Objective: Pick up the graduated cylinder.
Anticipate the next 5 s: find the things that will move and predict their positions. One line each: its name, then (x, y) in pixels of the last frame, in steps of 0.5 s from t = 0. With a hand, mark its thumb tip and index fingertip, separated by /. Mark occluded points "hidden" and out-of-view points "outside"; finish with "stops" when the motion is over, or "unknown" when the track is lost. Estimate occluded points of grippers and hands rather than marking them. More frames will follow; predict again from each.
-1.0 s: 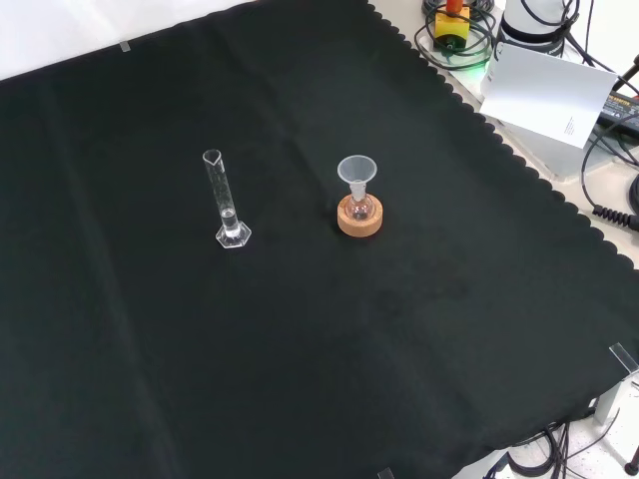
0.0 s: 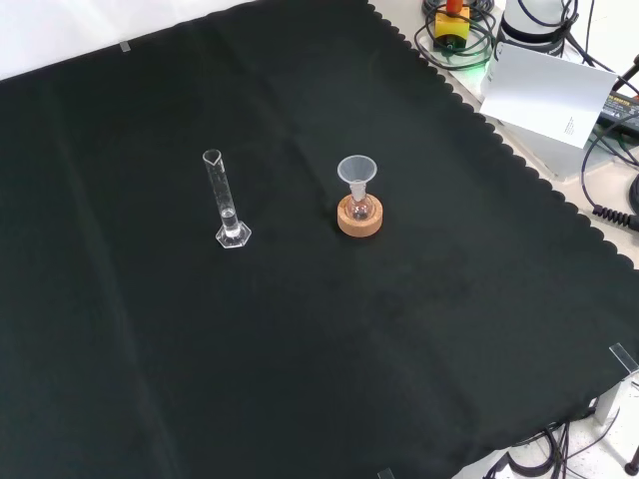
white five-fingered robot hand: outside outside outside (243, 48)/(179, 33) (240, 74)/(177, 63) (237, 114)/(175, 109) (242, 139)/(179, 136) (246, 164)/(183, 162) (246, 176)/(182, 177) (243, 184)/(181, 185) (240, 190)/(180, 193)

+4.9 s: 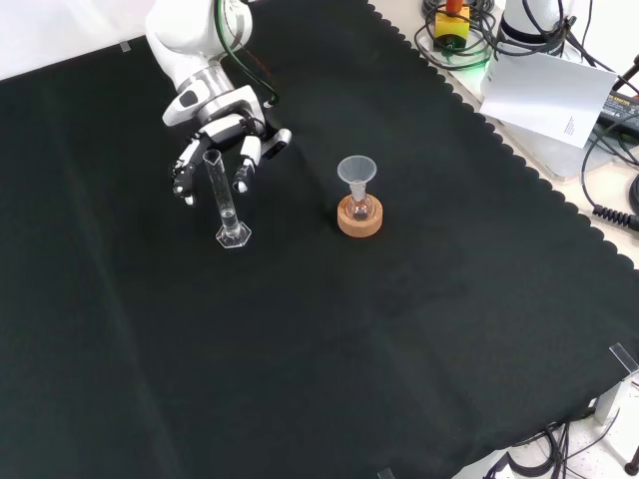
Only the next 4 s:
clear glass graduated cylinder: (224, 200) (224, 200) (224, 200) (224, 200) (224, 198) (225, 194) (225, 184) (235, 166) (257, 140)
white five-fingered robot hand: (240, 189)/(179, 192) (243, 194)/(185, 197) (244, 196)/(188, 199) (239, 197)/(199, 199) (235, 199)/(208, 200) (233, 201)/(215, 201) (233, 194)/(216, 194) (243, 177)/(227, 175) (268, 149)/(249, 149)

